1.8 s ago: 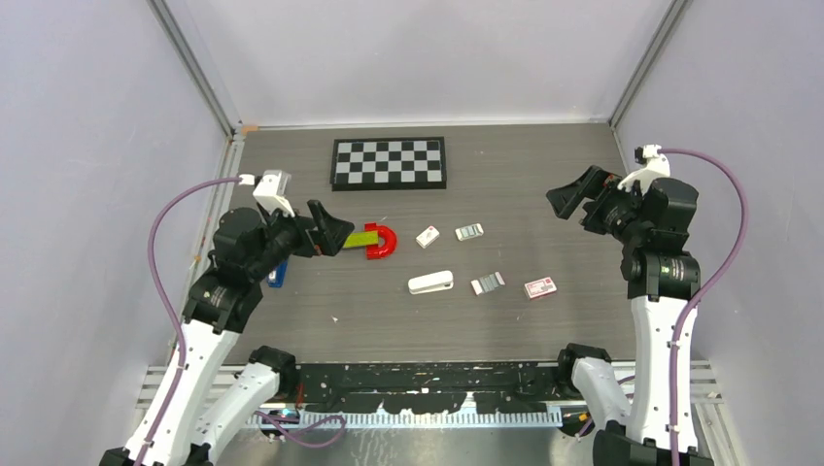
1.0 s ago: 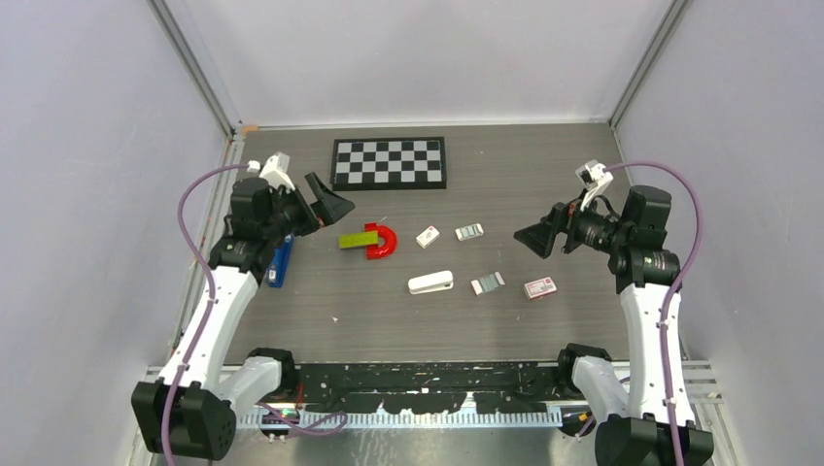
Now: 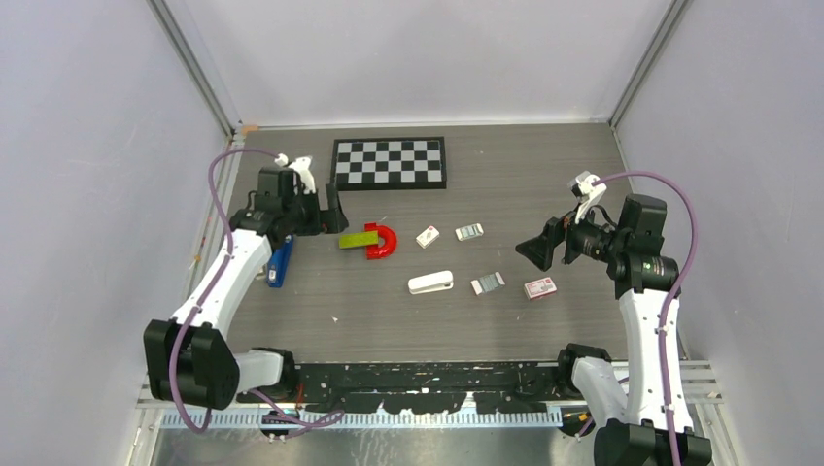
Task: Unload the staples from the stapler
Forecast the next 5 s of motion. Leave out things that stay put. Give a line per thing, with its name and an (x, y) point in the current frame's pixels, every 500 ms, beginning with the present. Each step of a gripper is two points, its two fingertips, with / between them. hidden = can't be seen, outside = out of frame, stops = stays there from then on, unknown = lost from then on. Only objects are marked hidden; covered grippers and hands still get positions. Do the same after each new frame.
red horseshoe piece with green bar: (369, 241) (369, 241) (369, 241) (369, 241) (369, 241) (369, 241) (352, 233) (334, 225) (333, 225) (333, 225) hidden
robot's left gripper: (316, 226)/(348, 223) (381, 244)/(402, 246) (383, 238)/(393, 239) (397, 237)/(405, 238) (392, 240)/(400, 242) (387, 240)/(397, 242) (382, 239)/(388, 241) (351, 207)/(356, 208) (317, 182)/(356, 189) (292, 210)/(325, 200) (356, 217)/(384, 212)
robot's right gripper: (518, 246)/(544, 228) (517, 248)/(543, 229) (517, 248)/(542, 229) (516, 248)/(541, 229) (516, 249)/(541, 230) (516, 249)/(541, 229) (515, 249)/(540, 230) (513, 251)/(537, 230) (510, 243)/(533, 225) (505, 229)/(525, 213) (499, 239)/(518, 221)

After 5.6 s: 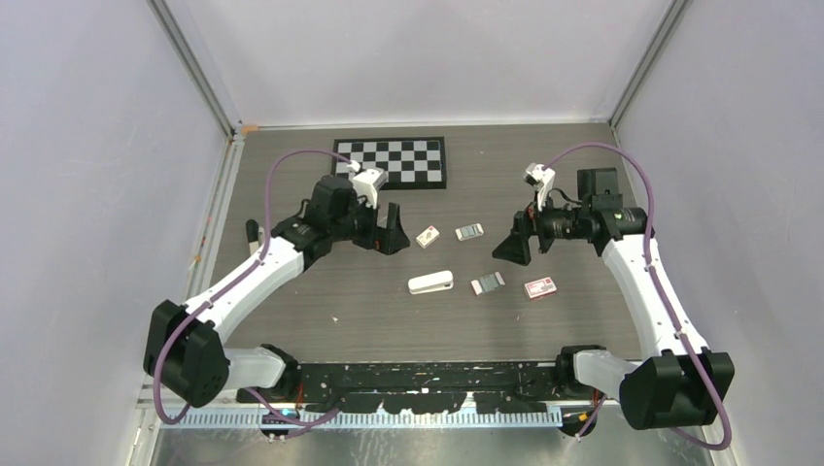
robot's left gripper: (381, 233)/(409, 243) (425, 255)/(440, 283) (431, 255)/(444, 284) (384, 213)/(412, 230) (341, 219)/(369, 221) (428, 263)/(439, 294) (440, 267)/(446, 294) (443, 272)/(447, 289) (442, 274)/(444, 283) (430, 251)/(436, 257) (428, 265)/(433, 266)
robot's right gripper: (494, 253)/(510, 232) (492, 261)/(506, 238) (492, 261)/(507, 239) (494, 260)/(509, 239) (493, 260)/(508, 239) (492, 260)/(507, 240) (492, 260)/(507, 240) (492, 260)/(507, 240) (492, 260)/(507, 240) (481, 266)/(491, 248) (460, 254)/(466, 246)

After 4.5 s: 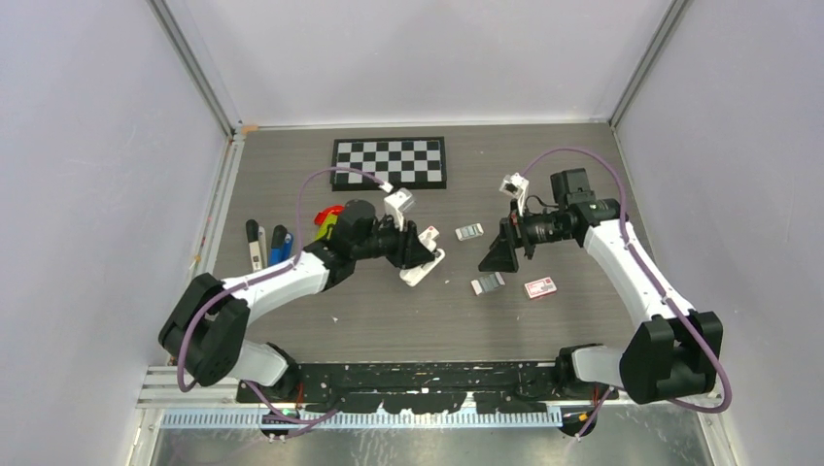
white stapler: (422, 266) (423, 285) (418, 288) (409, 293) (400, 293) (394, 293) (391, 293) (394, 293) (399, 288) (398, 272) (394, 250)
small grey staple strip: hidden (439, 299) (434, 296) hidden hidden hidden hidden hidden hidden hidden (408, 286)
robot's left gripper: (429, 252)/(435, 257) (428, 265)/(433, 265) (415, 266)/(421, 263) (394, 283)/(401, 278) (383, 282)/(389, 274) (379, 283)/(383, 274) (383, 283)/(386, 274) (386, 282)/(389, 273) (400, 273)/(403, 264) (409, 264)/(413, 256) (392, 248)/(398, 243)
robot's right gripper: (480, 267)/(489, 249) (459, 253)/(466, 246) (454, 282)/(460, 261) (451, 320)/(446, 283) (430, 319)/(424, 280) (408, 320)/(407, 282) (409, 299)/(410, 282) (413, 296)/(413, 283) (421, 287)/(421, 274) (426, 283)/(430, 245) (449, 293)/(447, 251)

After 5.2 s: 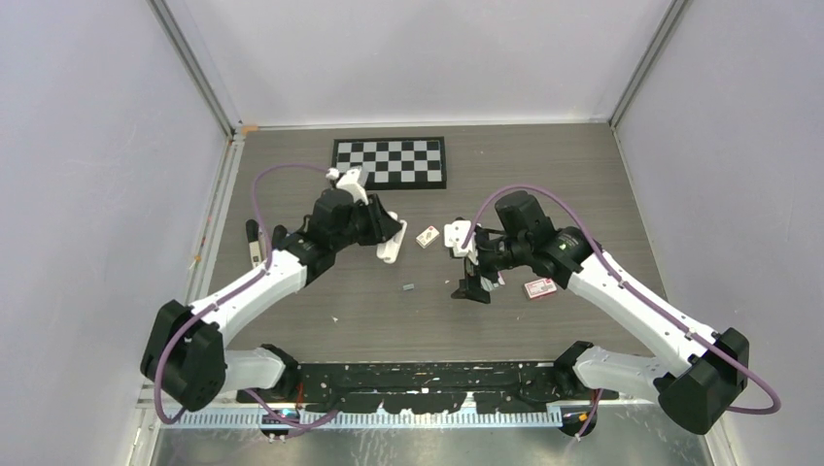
white stapler: (391, 239) (394, 217) (396, 211) (392, 207) stops
robot's left gripper: (390, 227)/(398, 226) (399, 203)/(407, 208) (404, 200)/(410, 206) (399, 195)/(404, 202) (380, 181)/(404, 199) (374, 224)/(400, 231) (393, 262)/(419, 280) (396, 270)/(417, 290) (407, 276)/(417, 287) (411, 285)/(418, 294) (411, 284)/(417, 292)
robot's right gripper: (452, 295)/(450, 253) (454, 291)/(454, 250) (456, 289)/(456, 248) (456, 288)/(457, 248) (463, 288)/(464, 250) (469, 296)/(468, 261) (478, 297)/(479, 264) stops

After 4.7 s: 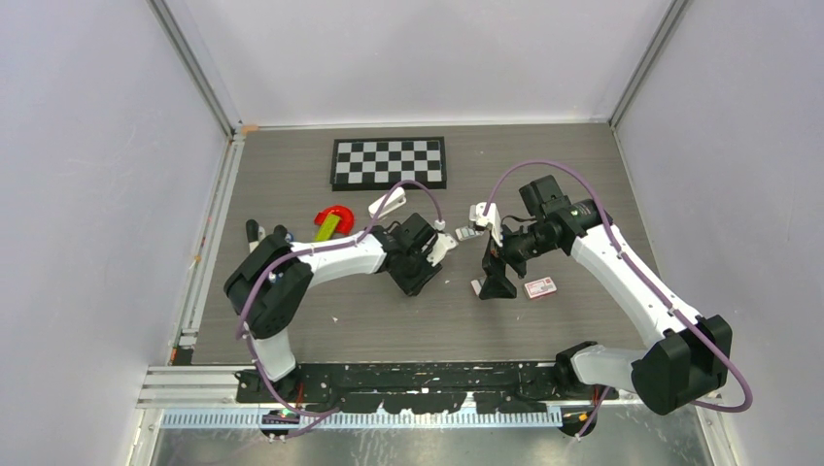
small grey staple strip: hidden hidden hidden hidden hidden hidden hidden (434, 253) (438, 243) (442, 234) (443, 232)
robot's left gripper: (412, 285)/(418, 293) (412, 284)/(417, 291) (413, 282)/(418, 288) (415, 284)/(417, 286) (419, 282)/(421, 284) (434, 268)/(436, 269) (439, 250)/(440, 250) (429, 242)/(430, 242) (426, 230)/(427, 230) (436, 222)/(437, 222) (440, 220)/(441, 220)
robot's right gripper: (481, 295)/(483, 262) (481, 295)/(483, 262) (481, 296)/(484, 263) (481, 296)/(484, 263) (479, 299)/(481, 267) (464, 294)/(466, 270) (450, 279)/(453, 263) (451, 262)/(453, 251) (451, 240)/(453, 234) (448, 232)/(449, 231) (445, 232)/(445, 232)

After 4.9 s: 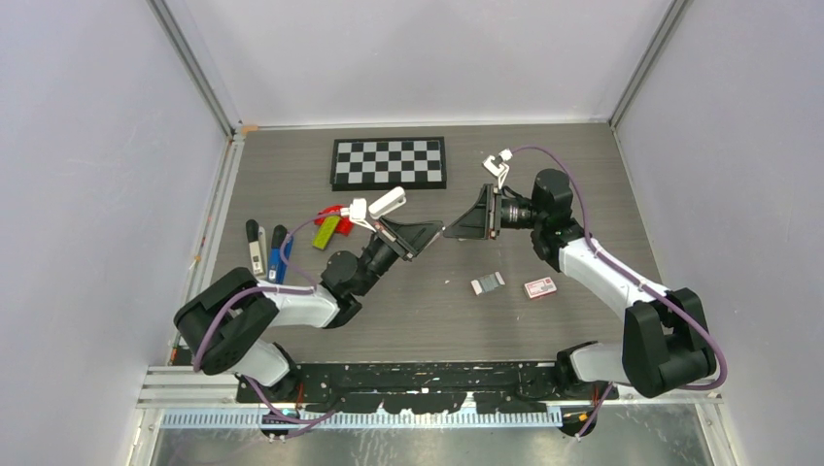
robot's left gripper: (439, 221)/(440, 220) (441, 221)/(441, 220) (441, 222)/(443, 221) (418, 222)/(424, 220) (380, 238)/(400, 244) (378, 258)/(398, 266) (374, 257)/(395, 266) stops
robot's right gripper: (445, 232)/(446, 232) (444, 231)/(445, 231) (444, 234)/(445, 234) (450, 242)/(452, 241) (475, 240)/(479, 238) (482, 235)/(486, 232) stops

